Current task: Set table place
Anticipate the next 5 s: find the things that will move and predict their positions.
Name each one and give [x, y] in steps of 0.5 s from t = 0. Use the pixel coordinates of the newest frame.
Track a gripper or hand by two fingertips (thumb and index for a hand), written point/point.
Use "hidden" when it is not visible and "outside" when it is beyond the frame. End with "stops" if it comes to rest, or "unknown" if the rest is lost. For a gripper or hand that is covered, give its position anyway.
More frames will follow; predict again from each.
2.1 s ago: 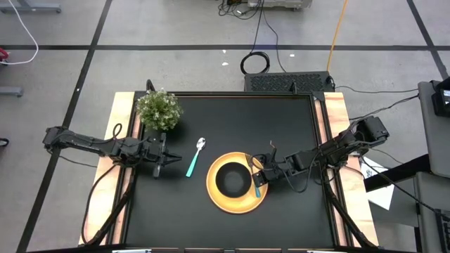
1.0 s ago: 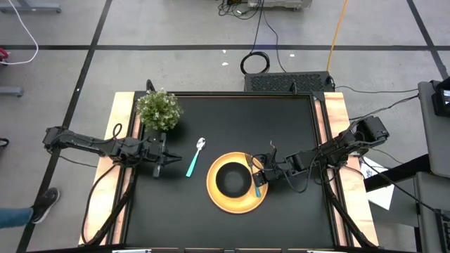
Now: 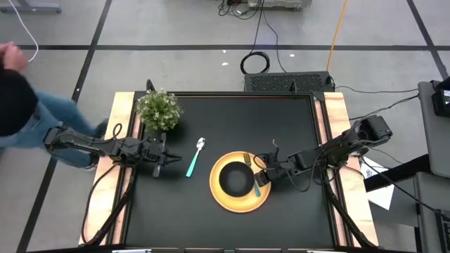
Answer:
right gripper: [255, 174]/[260, 181] [256, 173]/[262, 180] [257, 166]/[264, 176] [261, 159]/[267, 168] [267, 151]/[271, 157] [274, 144]/[275, 146] stops
hand on the right: [10, 45]/[16, 46] [65, 4]/[71, 3] outside outside outside outside outside outside outside outside outside

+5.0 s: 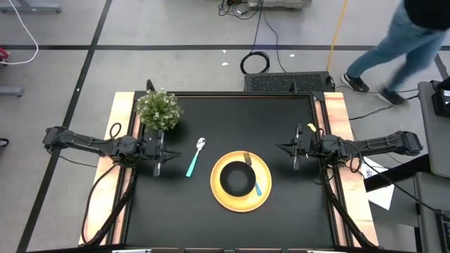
left gripper: [181, 153]/[181, 155] [182, 154]/[182, 156] [182, 154]/[182, 156] [183, 152]/[183, 154] [182, 156]/[182, 158] [182, 163]/[181, 166] [186, 165]/[185, 168] [195, 151]/[195, 155] [196, 137]/[196, 151] [196, 148]/[191, 167] [198, 153]/[193, 172]

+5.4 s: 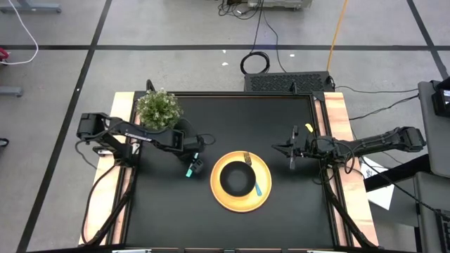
spoon with turquoise handle: [195, 157] [195, 157] [195, 157] [195, 159] [197, 156] [200, 151] [201, 150] [209, 145] [206, 148] [204, 148] [203, 150]
left gripper: [198, 155]/[195, 173] [191, 156]/[198, 175] [189, 159]/[195, 173] [188, 162]/[191, 167] [190, 159]/[192, 163] [192, 155]/[195, 158] [193, 153]/[196, 157] [202, 147]/[205, 150] [202, 147]/[203, 151] stops

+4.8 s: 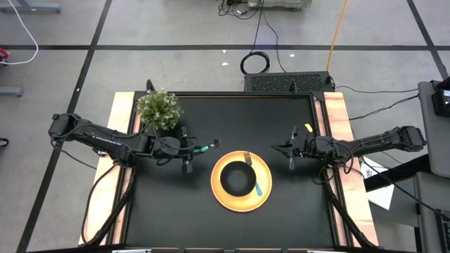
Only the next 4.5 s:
spoon with turquoise handle: [202, 149] [203, 151] [207, 156] [207, 154] [213, 155] [218, 155] [220, 155] [221, 155] [223, 157] [232, 165]
left gripper: [199, 148]/[200, 152] [200, 150]/[202, 154] [206, 155]/[207, 158] [206, 153]/[207, 156] [210, 153]/[211, 157] [215, 154]/[216, 158] [216, 155]/[217, 158] [216, 155]/[217, 158] [217, 156]/[217, 160] [221, 164]/[221, 167]

